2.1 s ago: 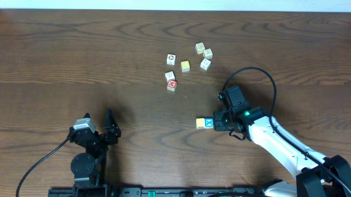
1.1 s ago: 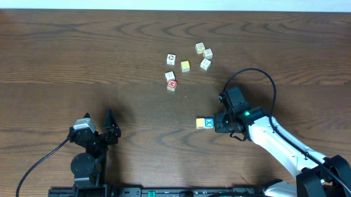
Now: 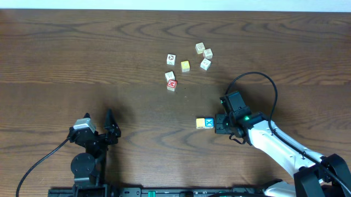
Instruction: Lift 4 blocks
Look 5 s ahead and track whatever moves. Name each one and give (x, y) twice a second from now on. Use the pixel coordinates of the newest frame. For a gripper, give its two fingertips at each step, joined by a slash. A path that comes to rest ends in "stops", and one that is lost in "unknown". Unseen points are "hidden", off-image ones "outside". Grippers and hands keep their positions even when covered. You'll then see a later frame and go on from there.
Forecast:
robot's right gripper: (216, 124)/(227, 124) (217, 121)/(228, 121) (226, 110)/(226, 110) (224, 132)/(224, 132) (224, 135)/(224, 135) (225, 136)/(225, 136) (224, 136)/(224, 136) (222, 133)/(222, 133) (221, 131)/(221, 131) (228, 137)/(228, 137) (235, 127)/(235, 127)

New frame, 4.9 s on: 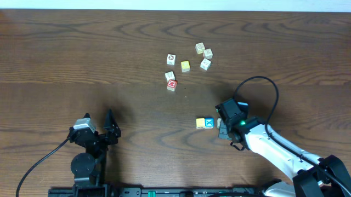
robot's right gripper: (232, 130)/(232, 130) (229, 122)/(229, 122) (226, 122)/(226, 122) (224, 120)/(224, 120) (222, 119)/(222, 119) (223, 120)/(223, 120) (228, 96)/(233, 96) (186, 66)/(205, 63) (161, 87)/(178, 80) (167, 89)/(179, 80) (169, 88)/(174, 82)

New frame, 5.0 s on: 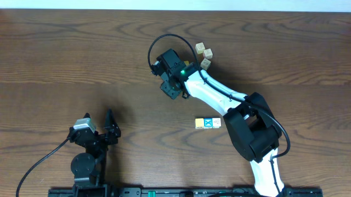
robot's right gripper: (169, 88)/(174, 82) (169, 88)/(175, 82) (169, 88)/(174, 83) (172, 88)/(176, 84) (184, 75)/(190, 72) (191, 106)/(197, 104) (185, 124)/(191, 122) (184, 126)/(190, 125) (181, 125)/(190, 123) (180, 124)/(190, 122) (174, 116)/(174, 116)

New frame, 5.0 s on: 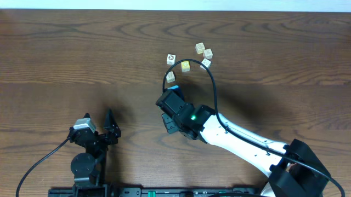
robot's right gripper: (174, 116)/(174, 116) (174, 126)/(174, 126) (177, 124)/(177, 124) (178, 121)/(178, 121) (179, 120)/(179, 120) (182, 120)/(182, 120) (183, 119)/(183, 119) (184, 118)/(184, 118) (184, 118)/(184, 118) (185, 117)/(185, 117) (180, 113)/(180, 113)

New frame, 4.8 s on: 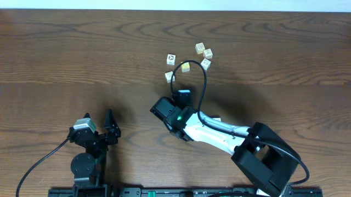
robot's right gripper: (184, 115)/(184, 115) (187, 107)/(187, 107) (190, 107)/(190, 107) (191, 111)/(191, 111) (191, 112)/(191, 112) (191, 113)/(191, 113) (191, 114)/(191, 114) (187, 103)/(187, 103) (225, 74)/(225, 74) (299, 127)/(302, 127) (264, 119)/(265, 119)

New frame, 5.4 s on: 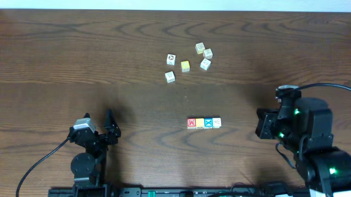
robot's left gripper: (89, 114)/(110, 110) (89, 114)/(110, 110) (88, 118)/(108, 113) (70, 127)/(95, 123) (78, 126)/(102, 122) (78, 125)/(102, 122) (74, 127)/(98, 122) (76, 130)/(100, 125) (75, 132)/(98, 126) stops
robot's right gripper: (258, 111)/(259, 111) (258, 116)/(258, 116) (258, 118)/(258, 118) (276, 122)/(276, 122) (270, 121)/(270, 121) (286, 96)/(286, 96) (261, 105)/(261, 105) (265, 107)/(265, 107) (265, 106)/(265, 106) (267, 93)/(267, 93) (299, 57)/(300, 57)

